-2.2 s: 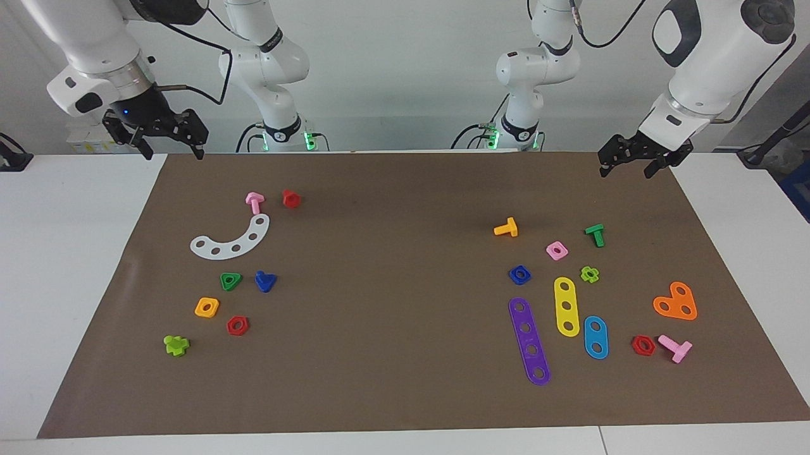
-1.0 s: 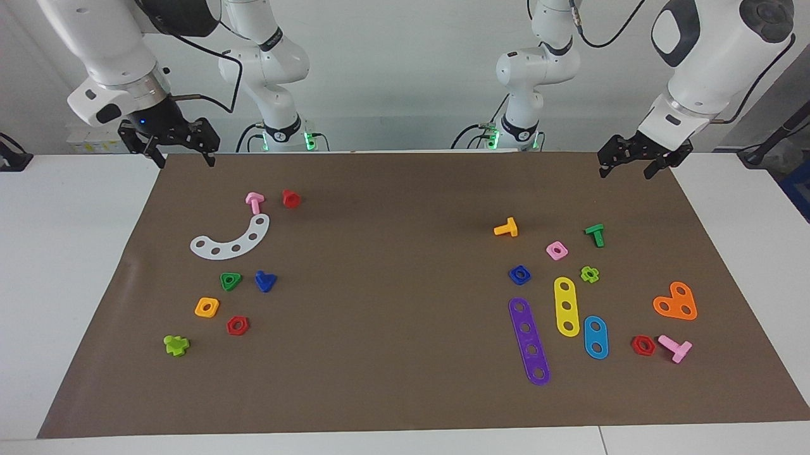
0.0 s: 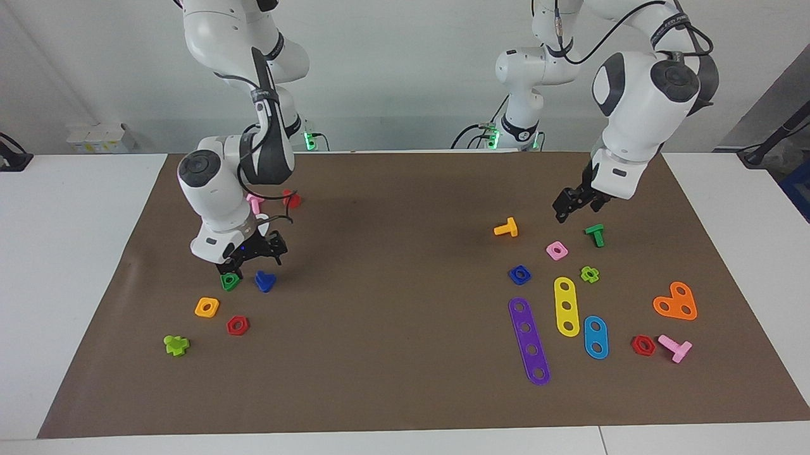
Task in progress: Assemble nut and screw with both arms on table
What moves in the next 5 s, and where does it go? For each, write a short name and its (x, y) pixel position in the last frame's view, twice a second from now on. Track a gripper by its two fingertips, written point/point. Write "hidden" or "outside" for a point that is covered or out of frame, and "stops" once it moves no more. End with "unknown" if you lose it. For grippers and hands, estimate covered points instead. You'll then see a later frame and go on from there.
blue screw: (266, 282) (266, 282) (266, 282) (266, 282) (266, 282) (265, 283) (282, 281) (359, 268) (405, 275) (417, 282) (419, 283)
blue square nut: (519, 274) (519, 274) (519, 275) (520, 276) (520, 276) (521, 276) (522, 276) (521, 278) (519, 277) (504, 279) (492, 280)
robot's left gripper: (562, 219)/(594, 209) (545, 255)/(568, 238) (521, 274)/(541, 258) (508, 282)/(527, 267) (508, 279)/(527, 265) (512, 277)/(524, 269) (515, 280)/(527, 272) (510, 279)/(523, 271) (508, 280)/(523, 271) (492, 277)/(507, 269) (479, 280)/(495, 273)
robot's right gripper: (241, 275)/(277, 263) (253, 279)/(272, 272) (255, 284)/(272, 278) (256, 285)/(273, 279) (257, 286)/(272, 281) (259, 287)/(266, 285) (281, 285)/(288, 284) (374, 267)/(381, 266) (406, 283)/(413, 282) (413, 284)/(419, 283) (399, 285)/(427, 282)

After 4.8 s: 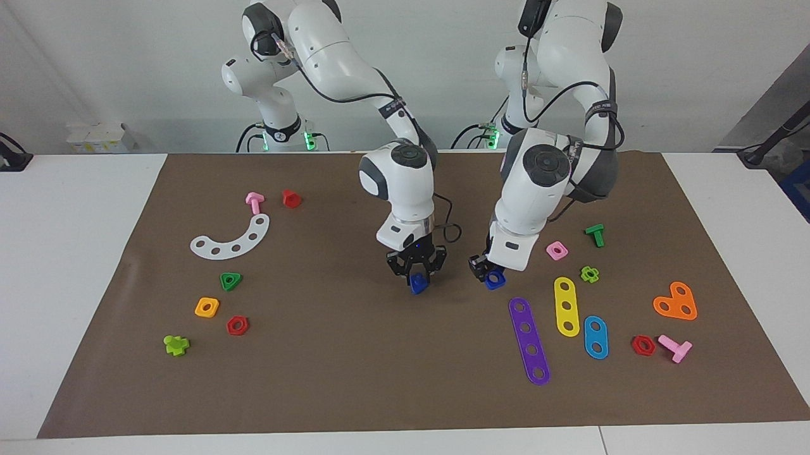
blue square nut: (495, 279) (488, 281) (428, 273) (419, 274) (419, 275) stops
robot's left gripper: (483, 279)/(499, 272) (465, 278)/(482, 272) (409, 270)/(426, 267) (408, 272)/(425, 269) (408, 274)/(425, 270) (407, 275)/(423, 271) (408, 277)/(426, 274) (403, 278)/(436, 271) (460, 266)/(497, 258) (571, 238)/(613, 239) (624, 215)/(666, 216)
robot's right gripper: (409, 284)/(425, 282) (359, 279)/(398, 278) (256, 241)/(299, 243) (202, 208)/(242, 212) (161, 197)/(200, 199) (134, 167)/(180, 168) (140, 157)/(188, 158) (156, 159)/(203, 160) stops

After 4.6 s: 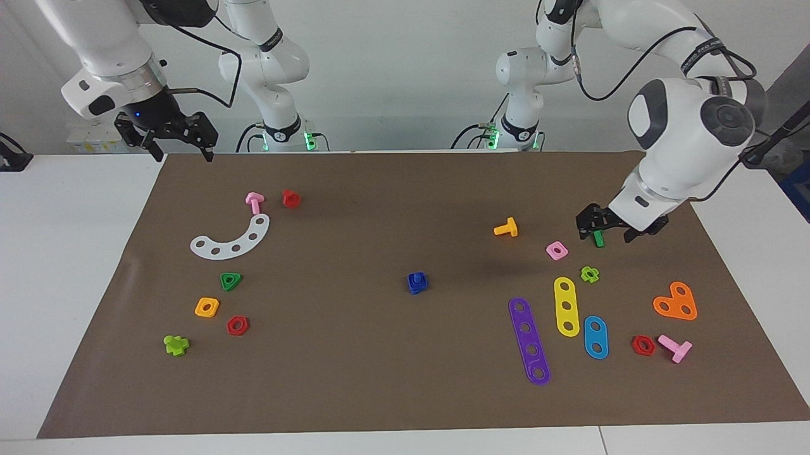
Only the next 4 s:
robot's left gripper: (584, 236)/(625, 238) (627, 207)/(670, 209) (634, 176)/(679, 177) (631, 174)/(675, 176) (631, 175)/(675, 177) (630, 174)/(675, 177) (615, 174)/(660, 178) (622, 174)/(667, 177) unknown

